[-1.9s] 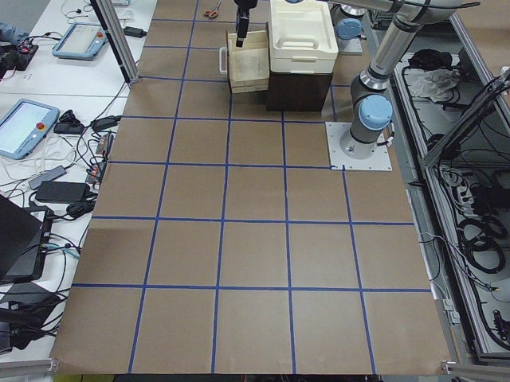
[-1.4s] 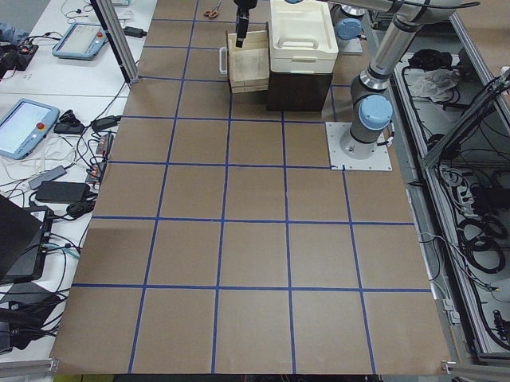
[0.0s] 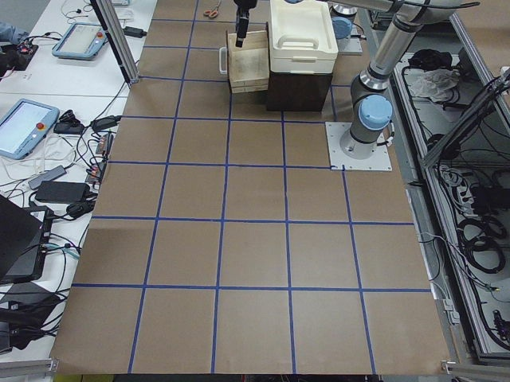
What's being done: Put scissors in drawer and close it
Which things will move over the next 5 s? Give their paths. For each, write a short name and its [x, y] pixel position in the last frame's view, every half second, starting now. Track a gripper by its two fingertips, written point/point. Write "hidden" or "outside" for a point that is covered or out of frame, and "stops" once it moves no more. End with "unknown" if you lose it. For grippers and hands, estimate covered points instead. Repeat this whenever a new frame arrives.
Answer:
orange-handled scissors: [213, 11] [213, 11] [213, 11] [213, 11] [213, 11] [213, 11] [213, 11] [213, 11] [212, 7] [212, 4] [211, 0]
robot's right gripper: outside outside outside outside [226, 4]/[212, 2] [225, 5]/[211, 4] [225, 8]/[211, 6] [226, 10]/[212, 8] [222, 10]/[214, 9] [218, 4]/[213, 4] outside

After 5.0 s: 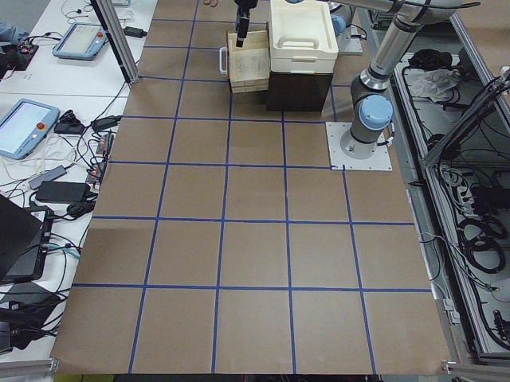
orange-handled scissors: [211, 0] [213, 0] [216, 0] [221, 8] [230, 23] [239, 38] [242, 49] [242, 59] stops
robot's left gripper: [239, 47]/[239, 33] [239, 47]/[239, 33] [239, 48]/[239, 34] [241, 49]/[240, 35] [241, 50]/[241, 35] [244, 50]/[244, 34] [246, 50]/[246, 34] [246, 51]/[246, 34] [246, 51]/[246, 35] [244, 53]/[243, 36] [232, 55]/[230, 38]
robot's right gripper: outside outside outside [229, 9]/[223, 8] [238, 23]/[232, 22] [244, 37]/[239, 37] [248, 44]/[242, 44] [252, 41]/[238, 43] [253, 34]/[234, 30] [241, 23]/[233, 13] outside

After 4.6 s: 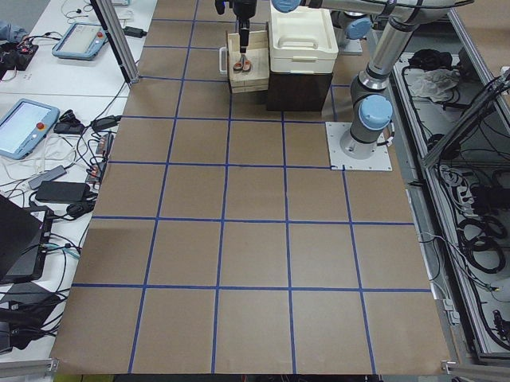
wooden drawer with white handle: [248, 61] [248, 61] [248, 61] [248, 61] [248, 61] [248, 61] [248, 61] [251, 61] [255, 61] [260, 60] [272, 60]
robot's left gripper: [243, 53]/[242, 37] [230, 55]/[228, 38] [222, 50]/[219, 35] [212, 52]/[209, 37] [209, 61]/[208, 47] [206, 68]/[206, 54] [211, 74]/[211, 60] [216, 79]/[216, 66] [223, 79]/[222, 65] [232, 74]/[231, 61] [243, 69]/[242, 55]
robot's right gripper: [239, 20]/[233, 10] outside outside stops

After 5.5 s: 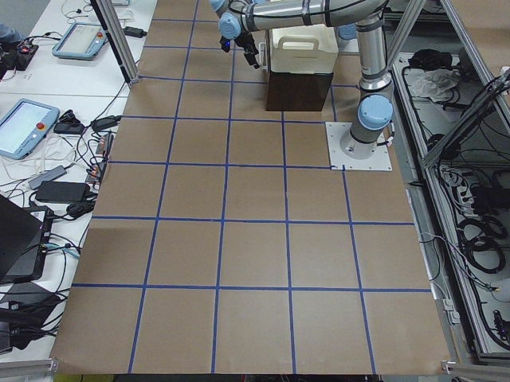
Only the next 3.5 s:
robot's left gripper: [258, 68]/[257, 55] [255, 68]/[254, 54] [233, 64]/[233, 50] [229, 42]/[232, 27] [242, 43]/[244, 28] [232, 49]/[234, 32] stops

